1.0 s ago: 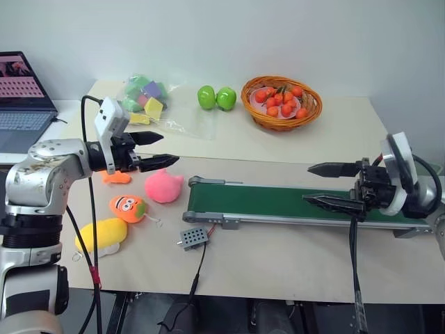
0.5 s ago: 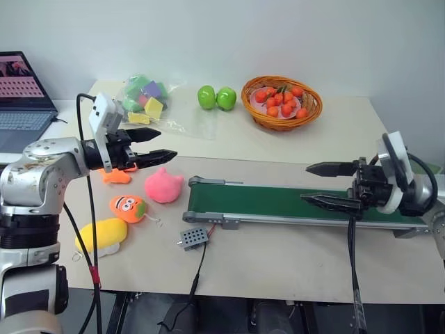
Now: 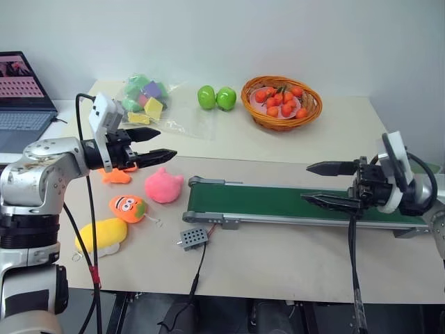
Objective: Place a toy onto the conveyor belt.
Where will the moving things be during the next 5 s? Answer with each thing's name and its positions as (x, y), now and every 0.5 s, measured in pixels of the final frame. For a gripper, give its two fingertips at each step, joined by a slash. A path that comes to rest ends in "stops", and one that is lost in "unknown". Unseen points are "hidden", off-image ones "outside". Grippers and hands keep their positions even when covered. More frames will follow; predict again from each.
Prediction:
yellow bee plush toy: (102, 236) (97, 240) (96, 241) (93, 243) (93, 242) (94, 240) (97, 235) (100, 231) (112, 223) (154, 221) (147, 218)
orange carrot plush toy: (128, 208) (123, 212) (122, 212) (119, 213) (120, 213) (122, 212) (125, 212) (128, 212) (130, 212) (127, 213) (120, 209)
left gripper: (161, 133)/(177, 152) (117, 135)/(135, 143) (64, 185)/(69, 200) (45, 222)/(53, 242) (61, 234)/(70, 253) (72, 237)/(80, 257) (79, 232)/(83, 249) (85, 226)/(86, 240) (99, 216)/(99, 229) (139, 211)/(152, 216) (134, 207)/(141, 216)
right gripper: (306, 168)/(300, 196) (305, 167)/(299, 194) (295, 162)/(292, 190) (293, 162)/(292, 189) (296, 161)/(294, 188) stops

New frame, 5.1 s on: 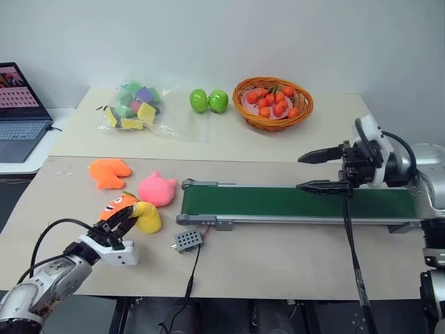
yellow bee plush toy: (145, 217) (125, 186) (150, 180) (191, 185) (212, 195) (238, 197) (278, 198) (319, 200) (360, 200) (399, 200) (426, 201)
orange carrot plush toy: (119, 209) (101, 195) (105, 194) (105, 195) (107, 194) (108, 194) (106, 195) stops
left gripper: (133, 206)/(138, 216) (121, 191)/(127, 202) (146, 186)/(149, 194) (185, 190)/(187, 198) (197, 199)/(200, 209) (193, 188)/(202, 205) (177, 186)/(187, 205) (165, 182)/(176, 202) (172, 168)/(184, 189) (180, 161)/(193, 181) (184, 154)/(199, 173)
right gripper: (298, 160)/(296, 186) (298, 161)/(296, 187) (296, 161)/(293, 187) (302, 166)/(299, 192) (305, 167)/(301, 193) (306, 166)/(303, 192) (304, 163)/(301, 190) (303, 161)/(299, 188) (305, 160)/(300, 186) (308, 159)/(302, 186) (310, 160)/(303, 186)

